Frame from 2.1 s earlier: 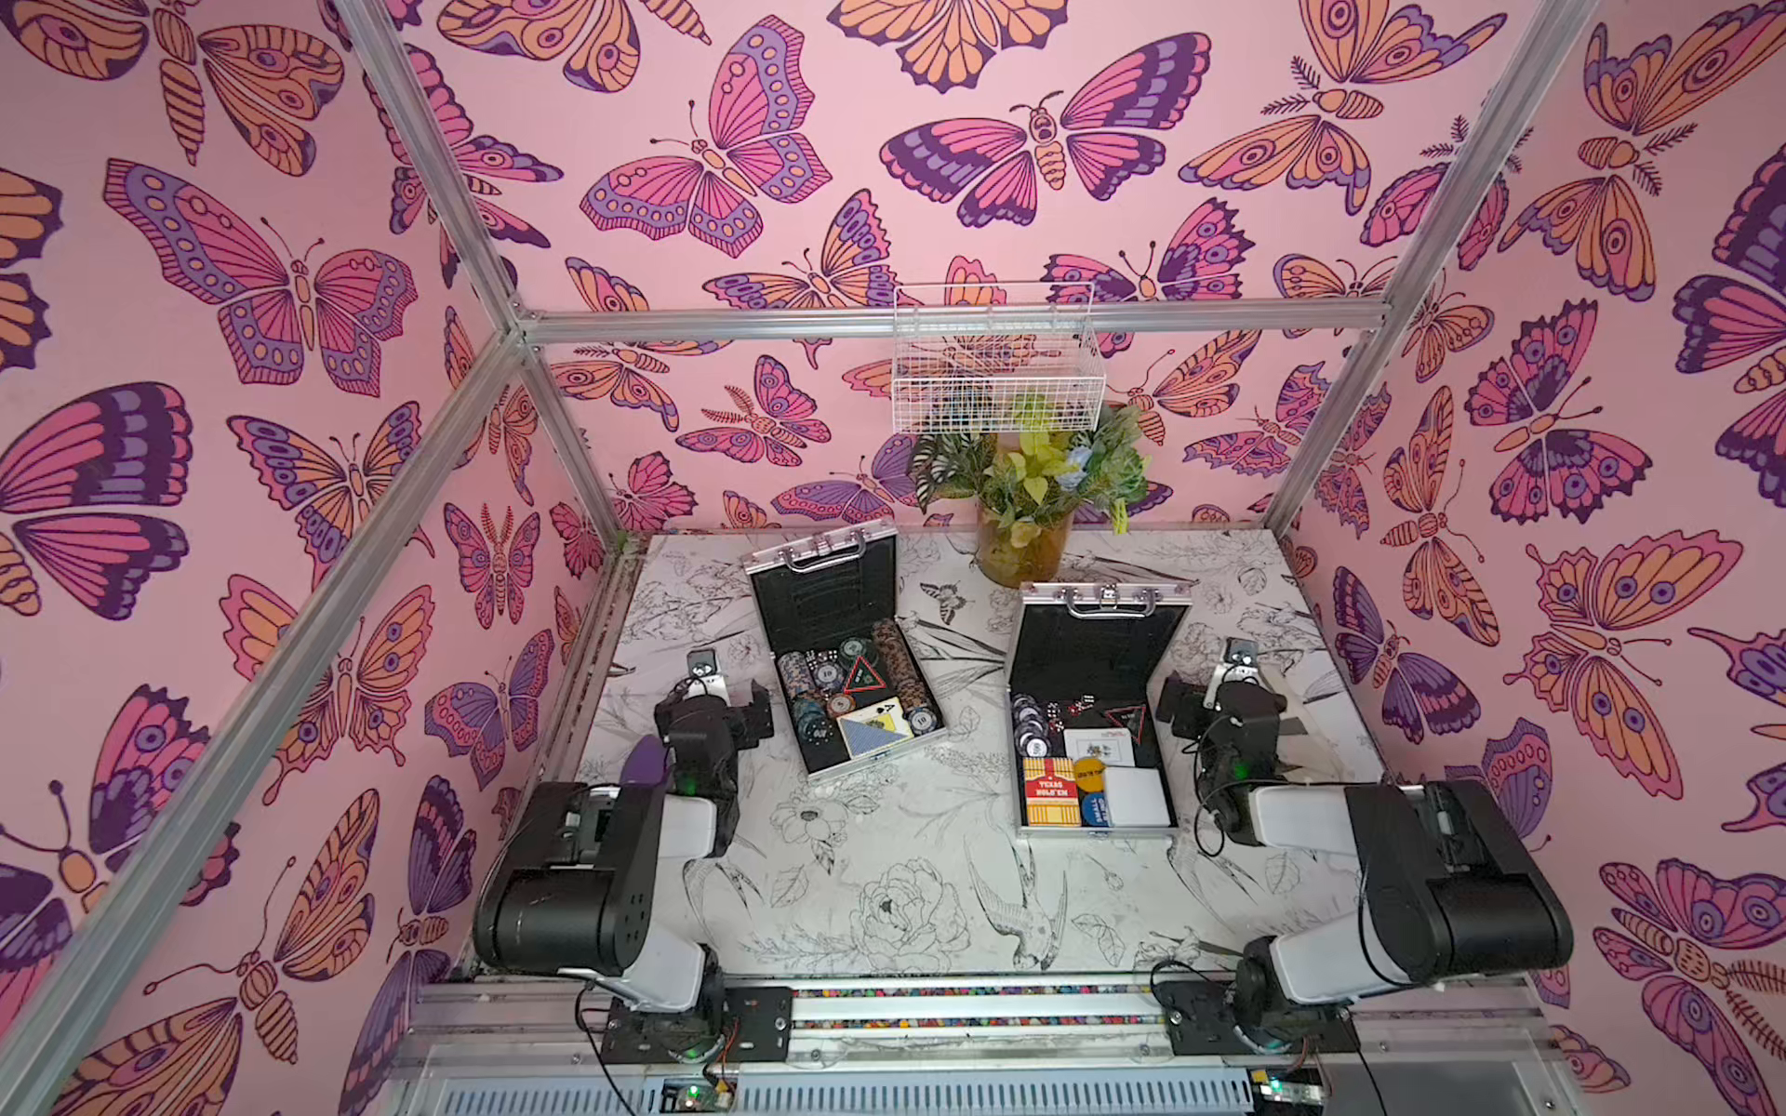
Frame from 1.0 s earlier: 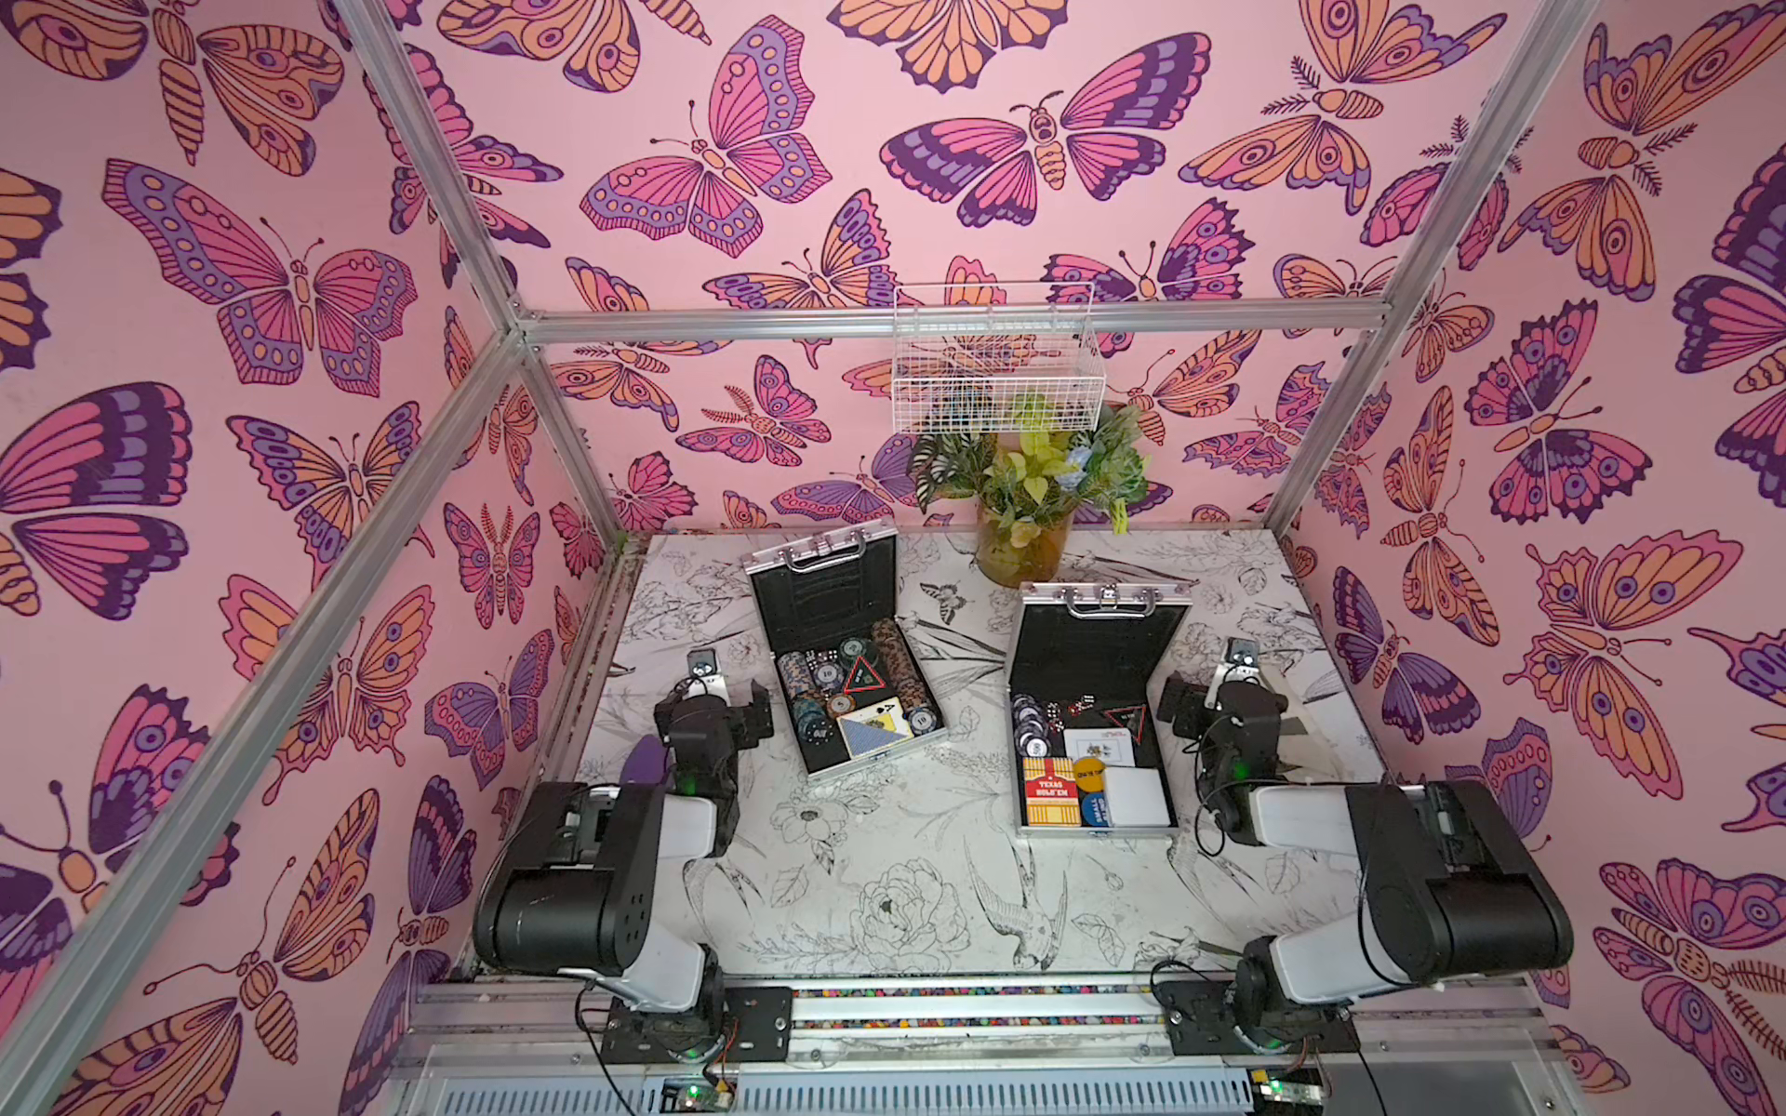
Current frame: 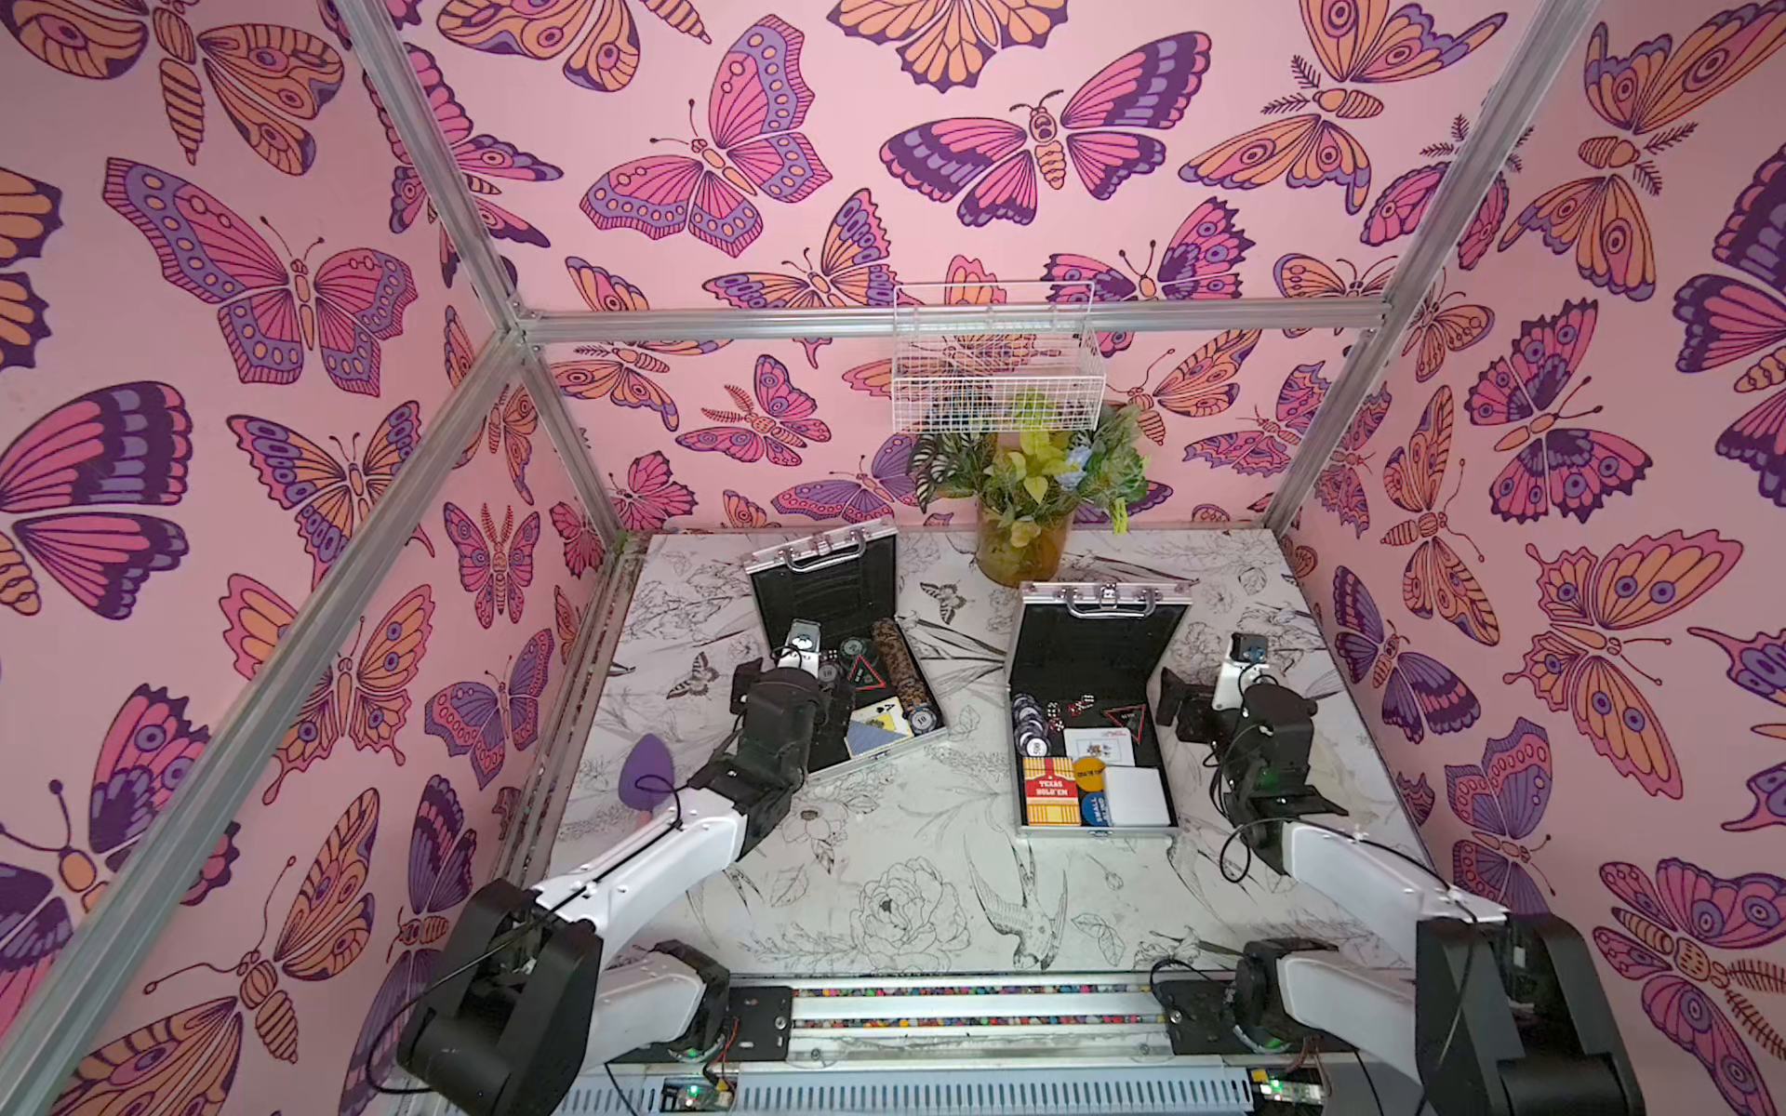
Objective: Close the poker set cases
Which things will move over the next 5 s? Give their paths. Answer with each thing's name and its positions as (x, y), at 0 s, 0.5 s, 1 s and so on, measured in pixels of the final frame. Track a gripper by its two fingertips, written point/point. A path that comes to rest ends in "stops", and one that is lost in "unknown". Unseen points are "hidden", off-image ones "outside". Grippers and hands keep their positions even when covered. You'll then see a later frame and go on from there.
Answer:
silver poker case with red-yellow and white card boxes: (1094, 711) (1094, 711) (1094, 711) (1094, 711) (1093, 710) (1092, 707) (1089, 705) (1086, 703) (1065, 687) (1045, 675) (1030, 688)
robot's left gripper: (762, 662)/(834, 674) (876, 723)/(938, 755) (942, 789)/(992, 841) (968, 797)/(1011, 858) (986, 797)/(1026, 861) (993, 803)/(1028, 870) (989, 788)/(1027, 854) (988, 767)/(1029, 829) (954, 743)/(1003, 794) (934, 729)/(985, 775) (929, 729)/(981, 774)
robot's right gripper: (1165, 672)/(1235, 678) (1166, 652)/(1234, 659) (1166, 625)/(1219, 628) (1163, 623)/(1200, 624) (1161, 616)/(1189, 616) (1169, 615)/(1172, 615) (1167, 616)/(1170, 616) (1160, 617)/(1164, 617) (1132, 605)/(1136, 604) (1106, 598)/(1110, 597) (1090, 624)/(1103, 622)

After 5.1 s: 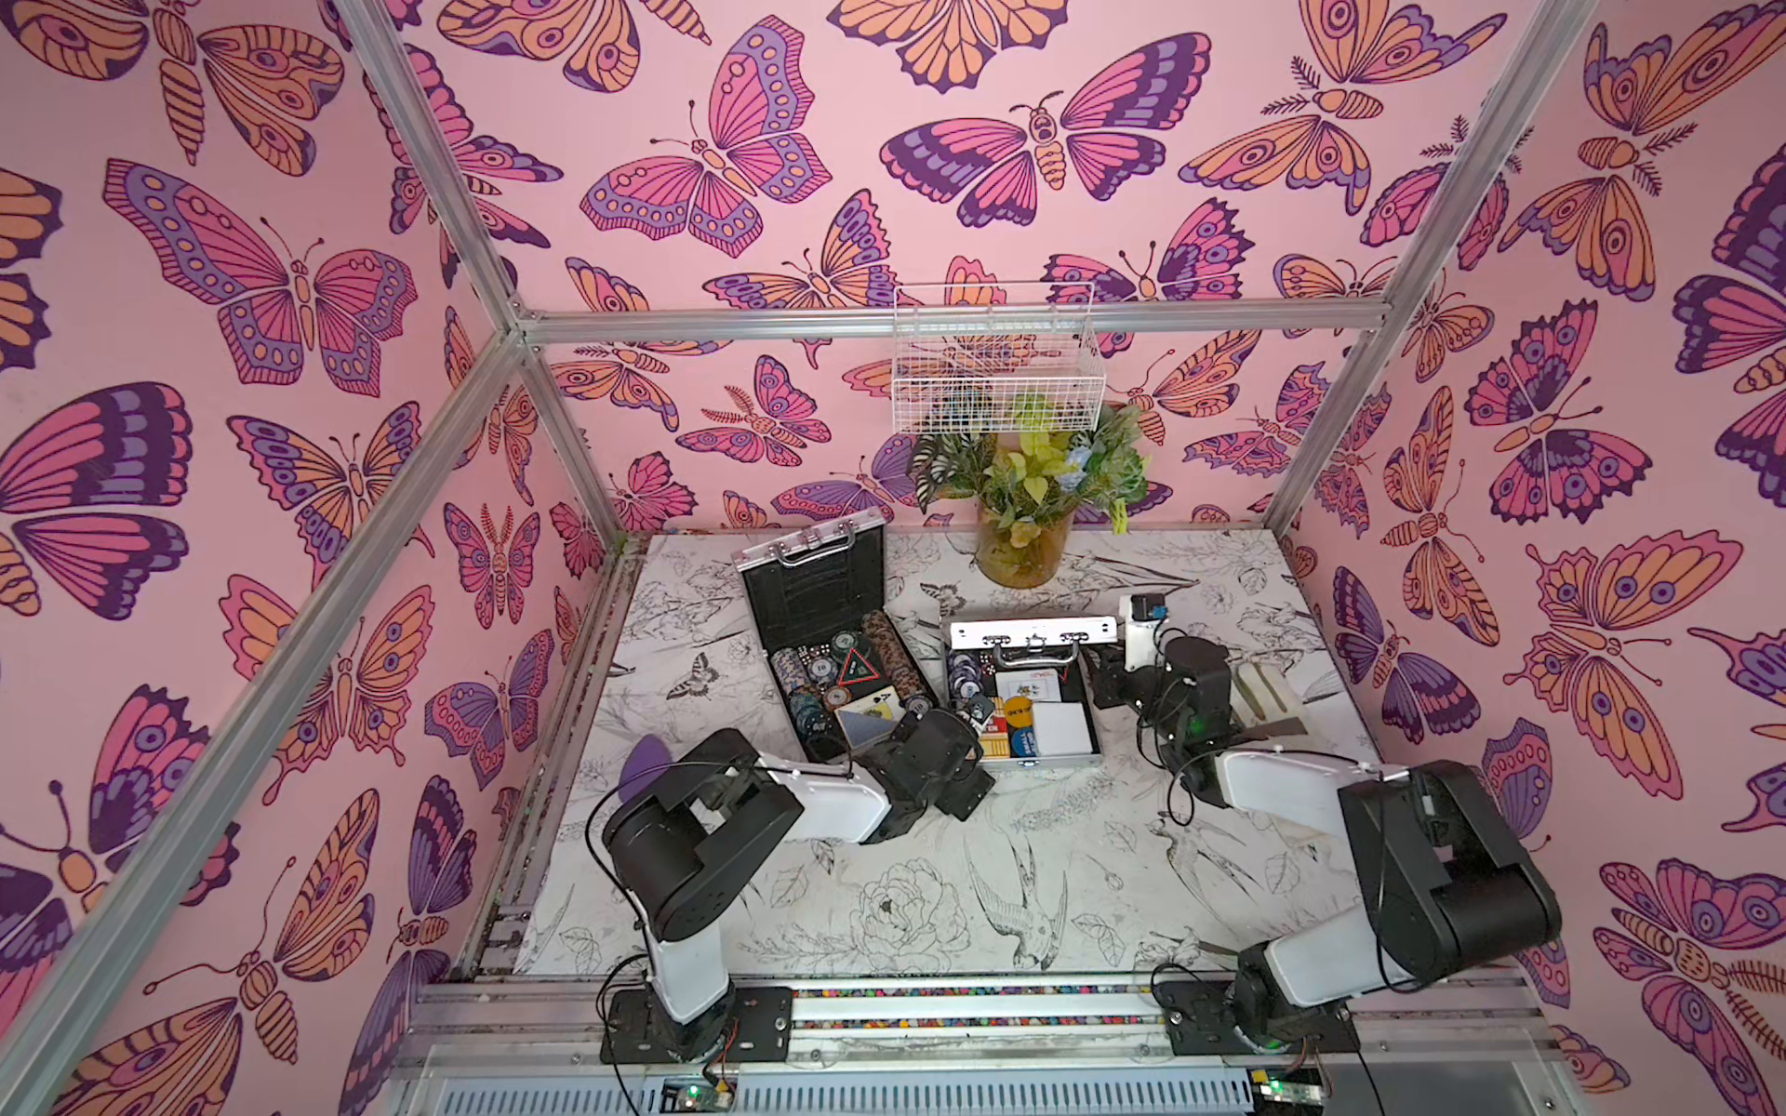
robot's left gripper: (927, 727)/(979, 771) (922, 727)/(975, 771) (929, 738)/(980, 790) (940, 687)/(998, 743) (967, 635)/(1021, 687) (968, 625)/(1019, 673) (966, 639)/(1017, 685) (966, 644)/(1021, 686) (953, 652)/(1010, 691) (904, 651)/(966, 677) (926, 636)/(990, 654)
robot's right gripper: (1081, 643)/(1097, 641) (1068, 673)/(1096, 669) (1067, 684)/(1100, 681) (1061, 704)/(1095, 703) (1060, 719)/(1095, 720) (1065, 733)/(1101, 734) (1072, 744)/(1109, 742) (1074, 731)/(1112, 729) (1059, 707)/(1097, 705) (1046, 694)/(1083, 693) (1035, 692)/(1071, 690)

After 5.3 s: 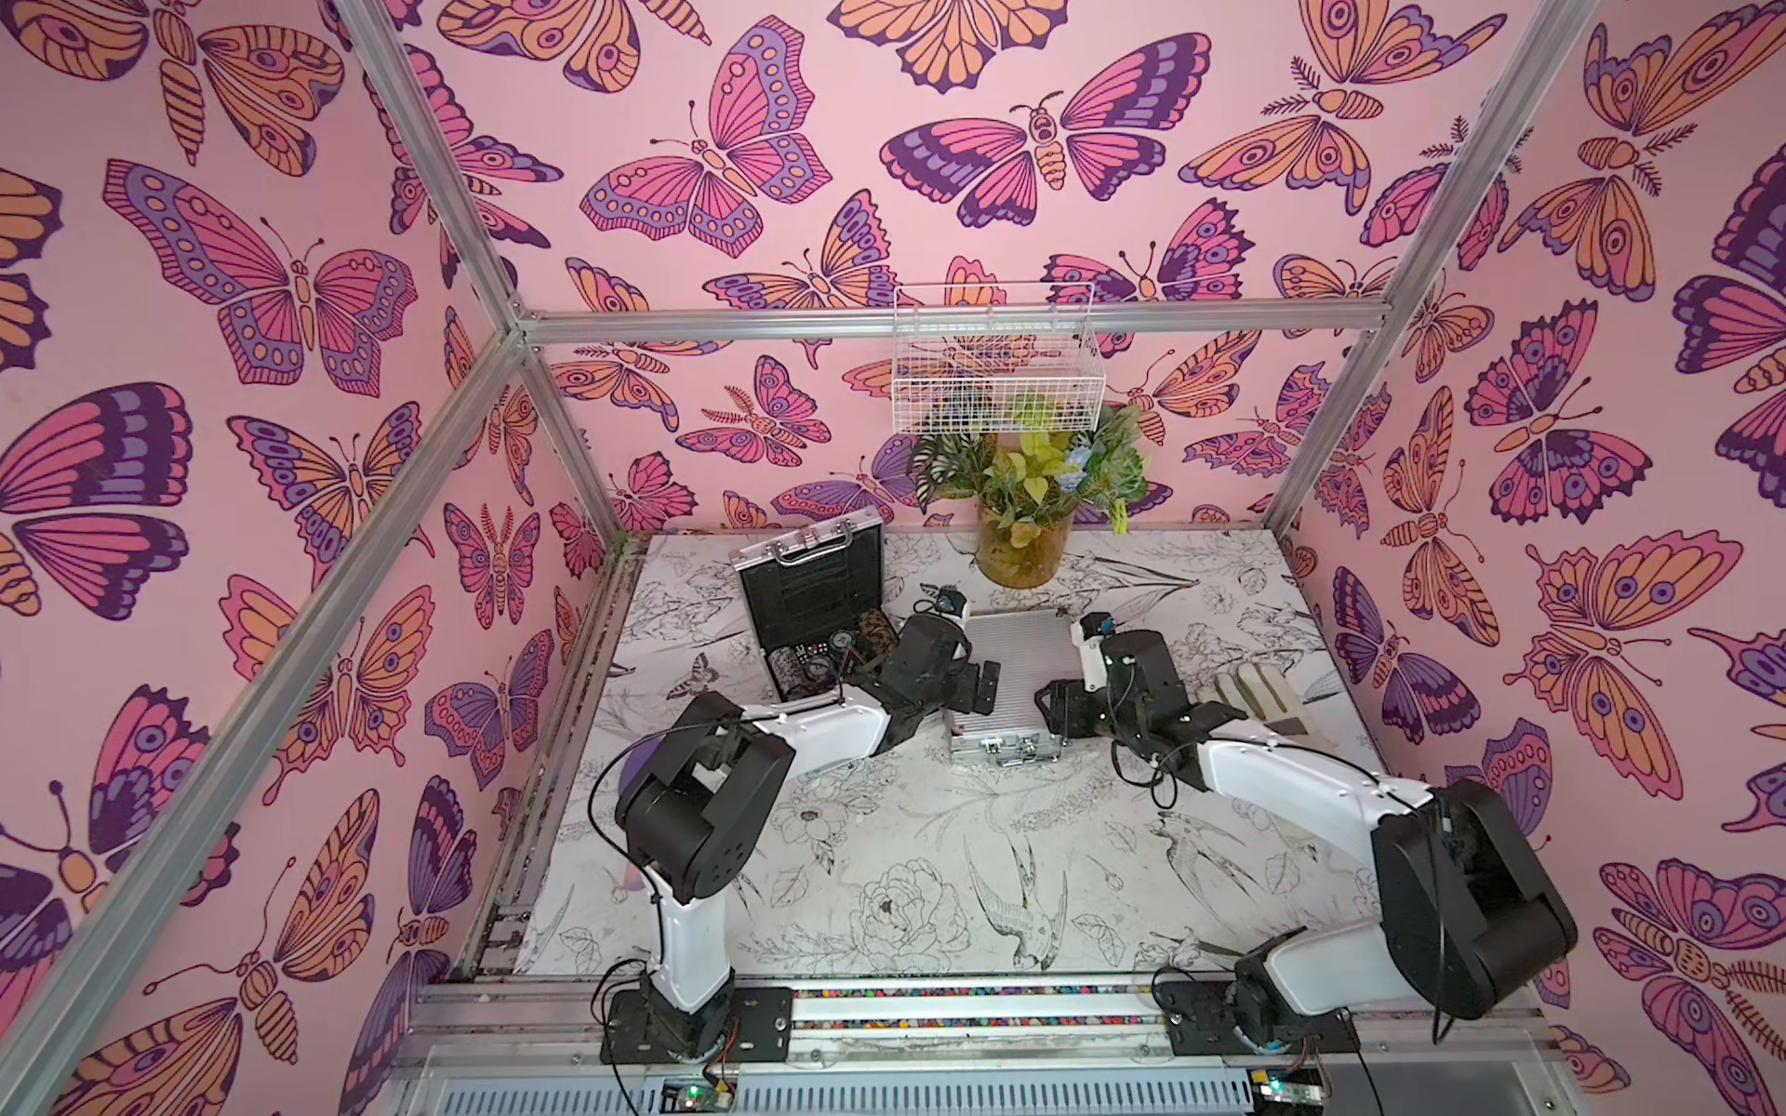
robot's left gripper: (937, 655)/(999, 671) (949, 661)/(1009, 673) (959, 651)/(1018, 668) (951, 634)/(1012, 656) (975, 665)/(1027, 689) (974, 675)/(1025, 697) (971, 675)/(1022, 693) (967, 674)/(1017, 691) stops
robot's right gripper: (1036, 697)/(1072, 696) (1039, 700)/(1076, 699) (1041, 699)/(1078, 698) (1067, 691)/(1107, 686) (1067, 696)/(1107, 687) (1056, 719)/(1094, 709) (1047, 712)/(1085, 700) (1031, 726)/(1061, 698) stops

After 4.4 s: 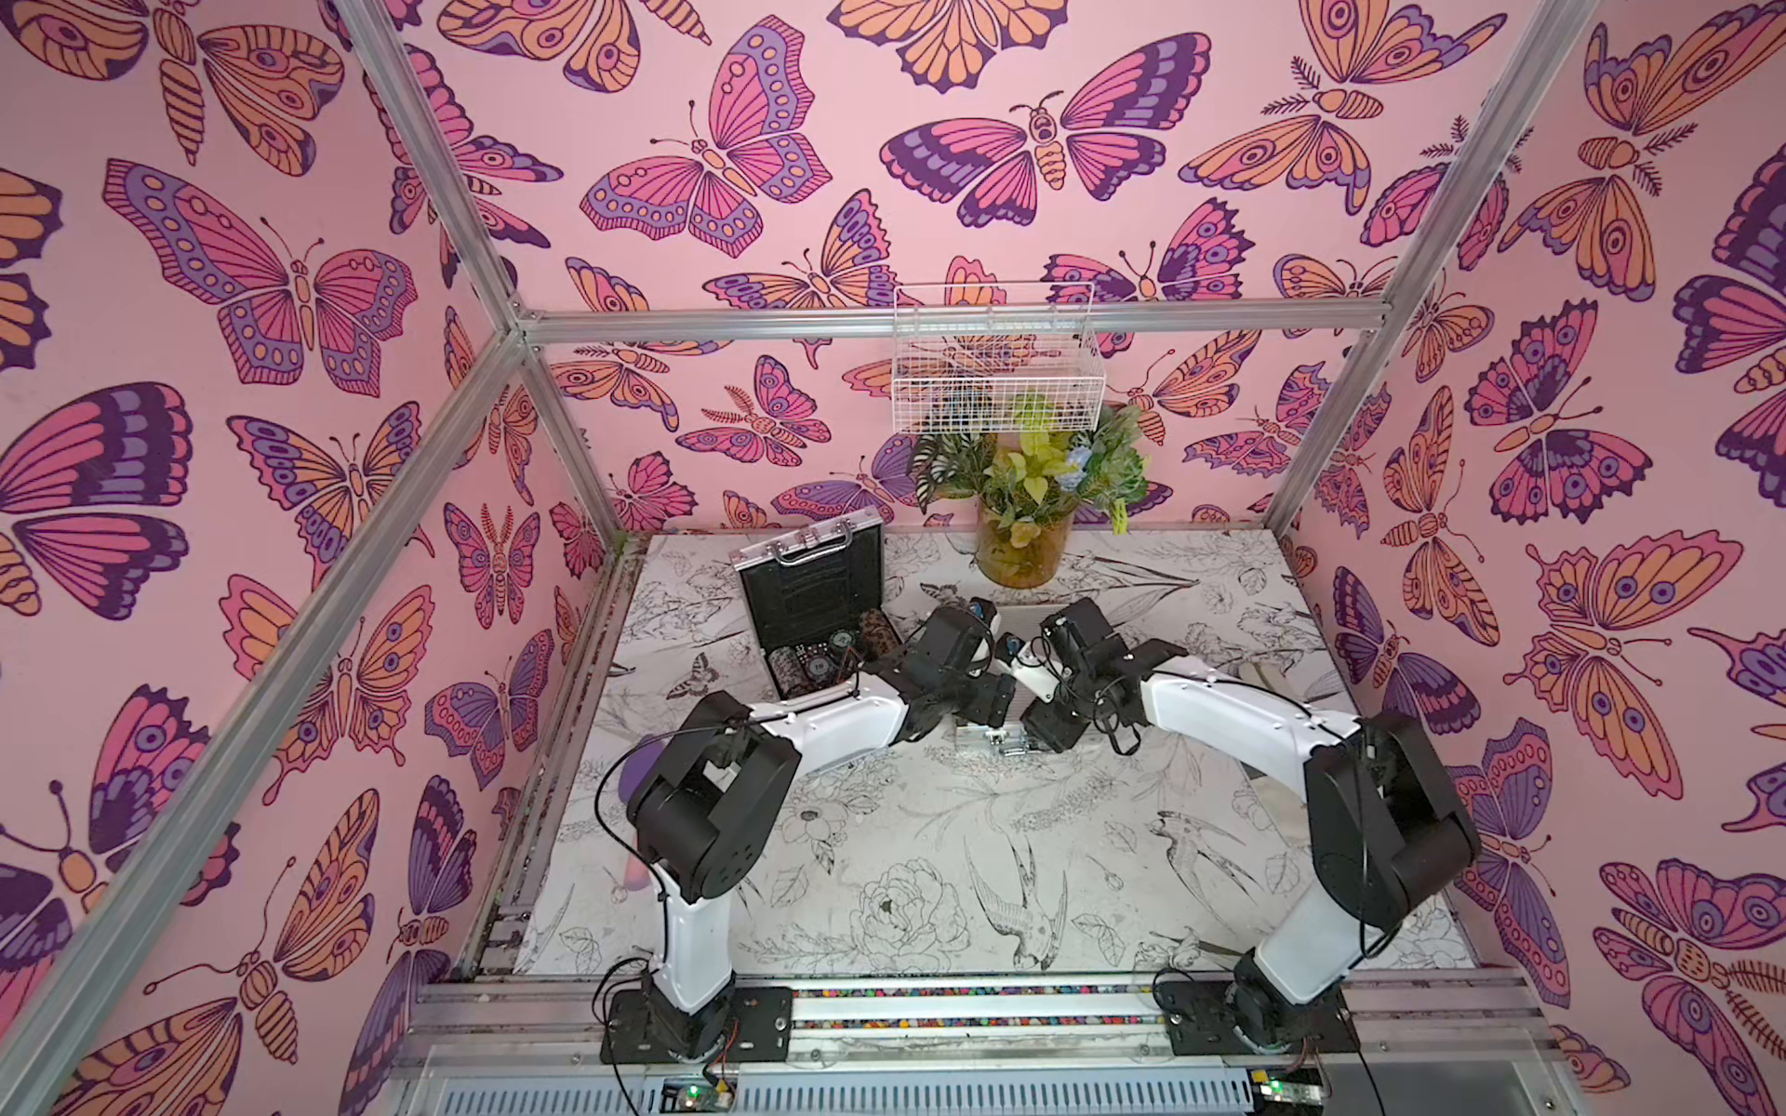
robot's left gripper: (965, 677)/(1015, 696) (971, 682)/(1009, 699) (988, 696)/(991, 698) stops

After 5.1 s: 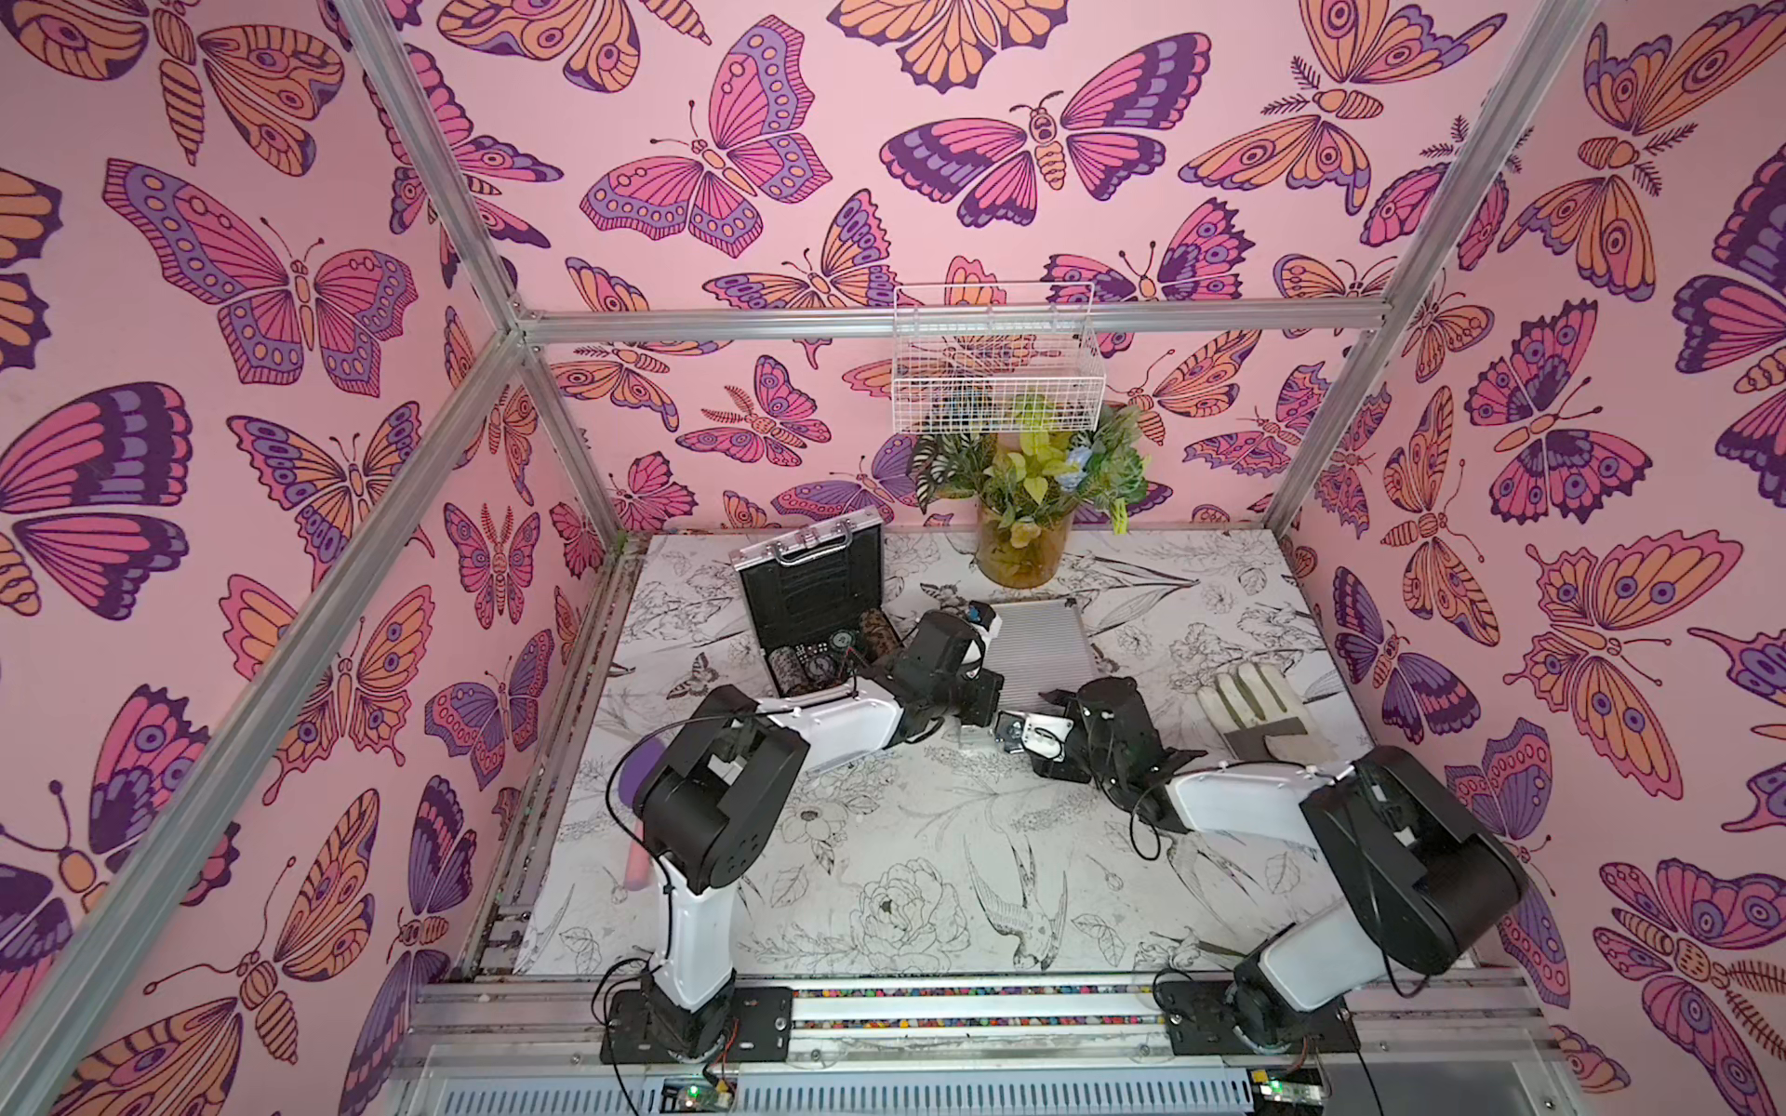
robot's left gripper: (997, 695)/(998, 695) (993, 693)/(995, 693) (991, 691)/(992, 692) (986, 691)/(988, 691) (986, 690)/(987, 691) (985, 689)/(986, 690) (982, 692)/(983, 693) (952, 709)/(979, 719) (864, 707)/(931, 720) (793, 722)/(863, 717) (781, 727)/(851, 718)
robot's right gripper: (1029, 742)/(1041, 698) (1031, 733)/(1040, 696) (1034, 728)/(1039, 695) (1034, 724)/(1037, 696) (1035, 718)/(1036, 694) (1033, 709)/(1033, 692) (1026, 671)/(1026, 669) (1026, 615)/(1050, 595) (956, 667)/(990, 643) (915, 660)/(950, 637) (924, 639)/(961, 621)

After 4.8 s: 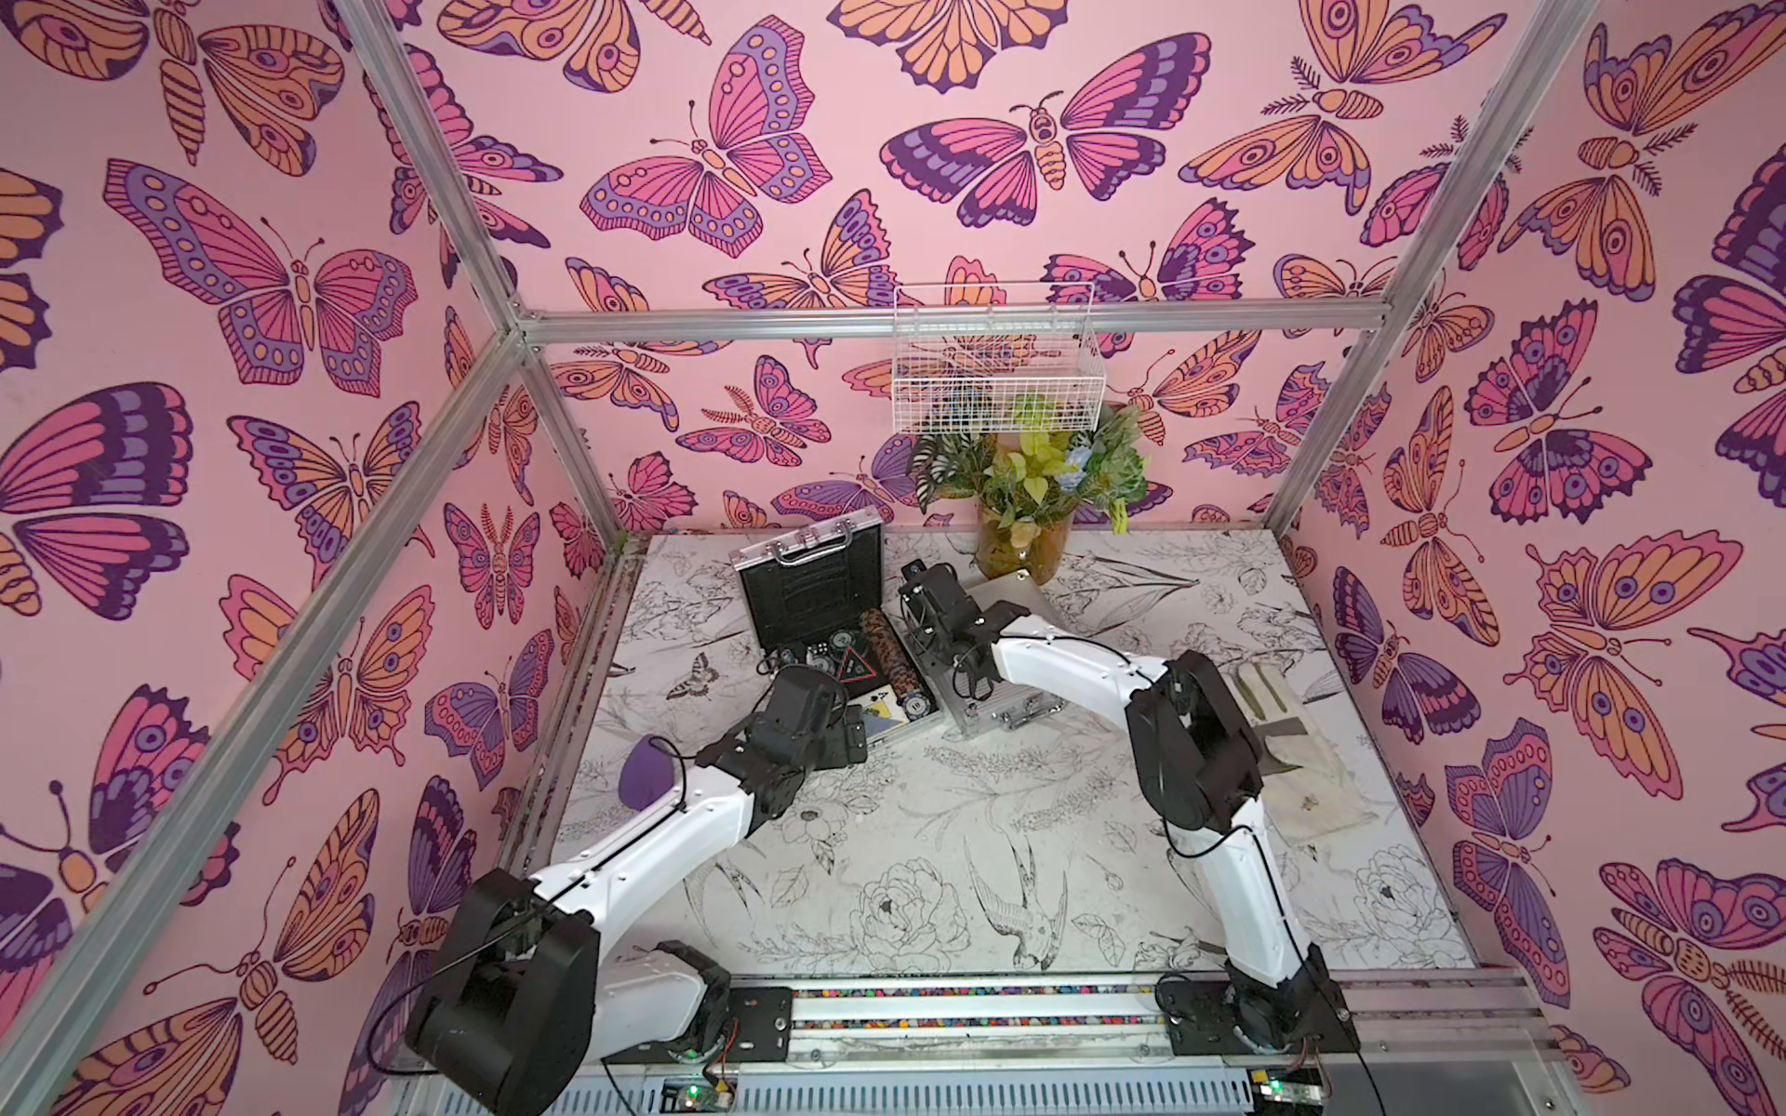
silver poker case with many chips and blue card box: (834, 642) (834, 642) (834, 642) (834, 642) (834, 642) (834, 642) (834, 642) (835, 642) (844, 649) (856, 655) (877, 662)
silver poker case with red-yellow and white card boxes: (1002, 656) (1025, 654) (1099, 658) (1142, 663) stops
robot's right gripper: (924, 643)/(961, 623) (935, 634)/(972, 620) (1028, 628)/(1068, 620) (1053, 642)/(1093, 632) (941, 593)/(976, 583) (886, 564)/(914, 553) (863, 564)/(887, 551) (857, 542)/(874, 532) (866, 533)/(869, 530) (881, 547)/(884, 545) (925, 568)/(928, 566)

